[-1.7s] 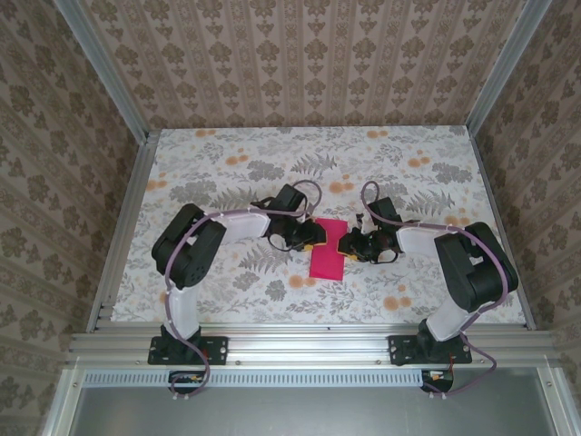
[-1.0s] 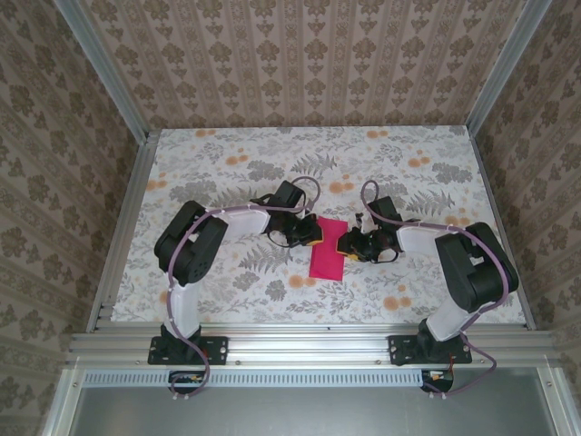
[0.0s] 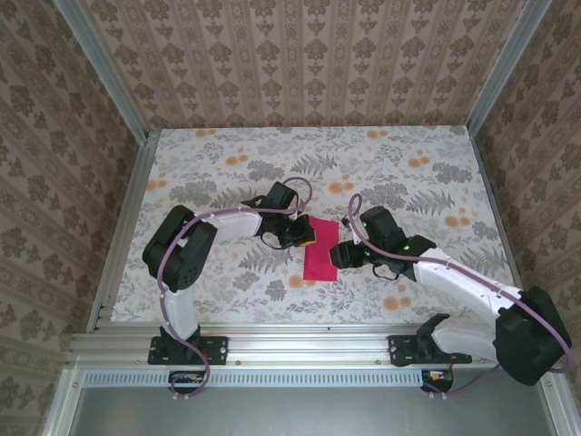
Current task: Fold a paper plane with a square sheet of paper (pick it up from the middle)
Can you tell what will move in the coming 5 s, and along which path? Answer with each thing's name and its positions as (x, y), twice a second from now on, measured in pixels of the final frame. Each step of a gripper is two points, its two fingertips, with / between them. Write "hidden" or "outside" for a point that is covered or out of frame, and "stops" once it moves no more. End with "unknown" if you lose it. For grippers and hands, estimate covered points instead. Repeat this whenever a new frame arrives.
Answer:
robot's left gripper: (313, 241)/(313, 241) (313, 241)/(313, 241) (313, 242)/(313, 242) (313, 242)/(313, 242) (312, 243)/(312, 243) (313, 242)/(313, 242) (314, 240)/(314, 240) (313, 241)/(313, 241) (291, 238)/(302, 234) (299, 254)/(299, 253) (299, 265)/(300, 265)
robot's right gripper: (331, 255)/(343, 251) (311, 279)/(324, 266) (304, 276)/(317, 264) (310, 269)/(314, 265) (311, 268)/(316, 264) (302, 269)/(318, 258) (308, 272)/(320, 262) (316, 265)/(316, 265) (308, 261)/(308, 261) (311, 262)/(311, 262) (314, 262)/(314, 262)

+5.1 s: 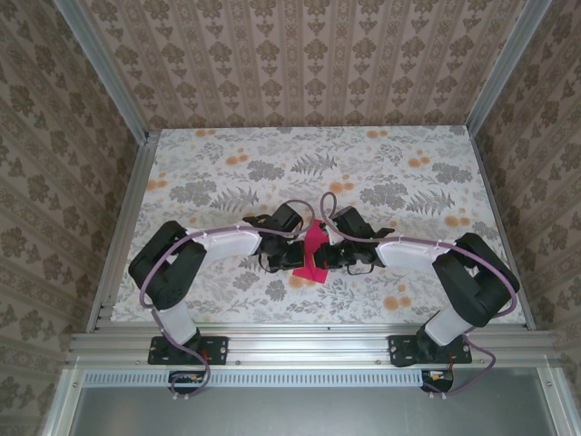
robot's left gripper: (299, 266)/(300, 266) (299, 266)/(300, 266) (299, 266)/(300, 266) (299, 266)/(300, 266) (299, 266)/(300, 266) (300, 266)/(300, 266) (300, 266)/(300, 266) (299, 266)/(300, 266) (299, 266)/(300, 266) (304, 246)/(310, 244) (311, 245)/(315, 244)
robot's right gripper: (314, 262)/(315, 262) (321, 260)/(321, 260) (320, 257)/(321, 257) (323, 256)/(324, 256) stops

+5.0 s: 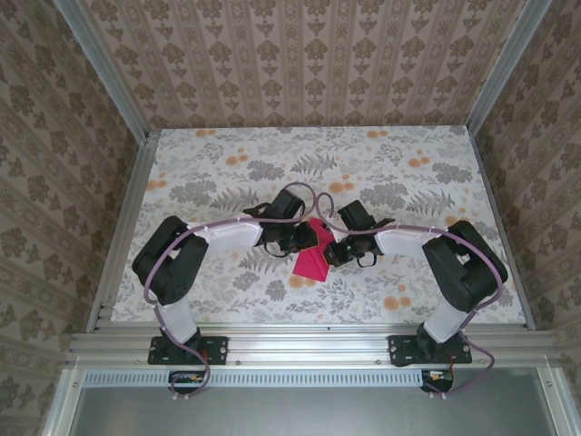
robot's right gripper: (326, 258)/(327, 258) (325, 258)/(326, 258) (325, 258)/(326, 258) (324, 258)/(327, 257) (321, 250)/(324, 249) (317, 265)/(319, 266) (322, 270)/(324, 270) (325, 272)/(328, 272) (315, 265)/(318, 265) (319, 272)/(322, 272) (324, 276)/(328, 277)

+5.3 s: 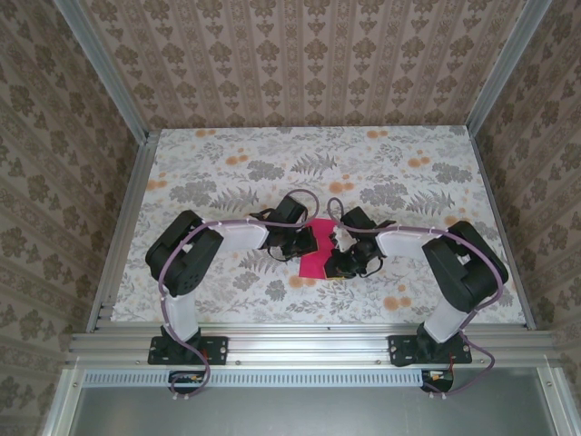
robot's left gripper: (313, 250)/(314, 250) (313, 251)/(314, 250) (313, 251)/(315, 250) (310, 249)/(315, 247) (327, 252)/(327, 252) (322, 257)/(322, 257) (321, 259)/(321, 258) (319, 257)/(319, 257) (313, 251)/(314, 251) (303, 244)/(304, 243) (288, 239)/(290, 238)

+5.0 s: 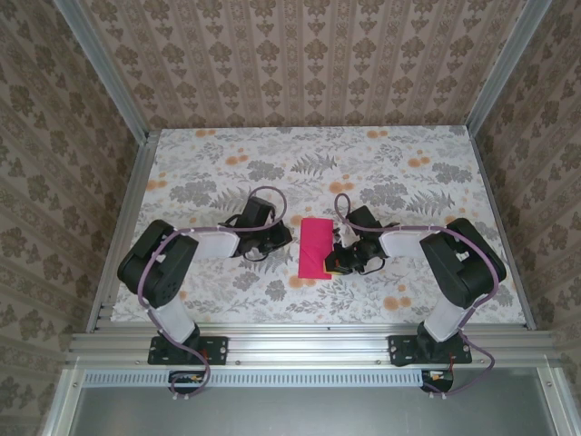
robot's left gripper: (288, 239)/(290, 238) (309, 245)/(310, 245) (310, 250)/(311, 249) (310, 250)/(310, 250) (310, 251)/(310, 251) (310, 250)/(311, 250) (310, 250)/(311, 249) (310, 249)/(311, 249) (310, 250)/(310, 250) (309, 251)/(310, 251) (307, 245)/(309, 244)
robot's right gripper: (325, 272)/(325, 272) (325, 271)/(325, 271) (317, 264)/(318, 264) (319, 270)/(321, 271) (326, 277)/(328, 278) (334, 278)/(339, 280) (329, 255)/(339, 258) (329, 256)/(337, 259) (325, 254)/(332, 257) (322, 253)/(328, 256) (327, 254)/(327, 254)

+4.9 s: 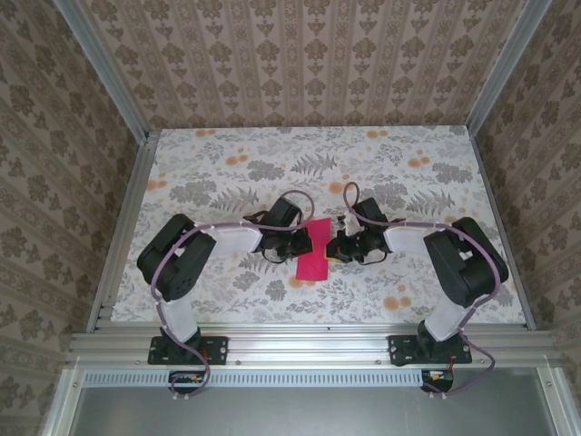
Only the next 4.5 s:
folded pink paper: (313, 250) (350, 242) (355, 241) (330, 246) (330, 246) (330, 247) stops
robot's left gripper: (308, 250)/(310, 250) (276, 226)/(282, 224) (252, 232)/(259, 229) (256, 234)/(264, 231) (301, 245)/(310, 242) (307, 249)/(316, 246) (312, 243)/(321, 240) (305, 243)/(311, 241) (311, 248)/(316, 248) (311, 252)/(312, 252)
robot's right gripper: (324, 256)/(325, 256) (369, 222)/(369, 222) (348, 243)/(349, 243) (314, 248)/(329, 245) (336, 233)/(349, 236) (336, 244)/(348, 247) (330, 258)/(341, 262) (333, 254)/(341, 258) stops

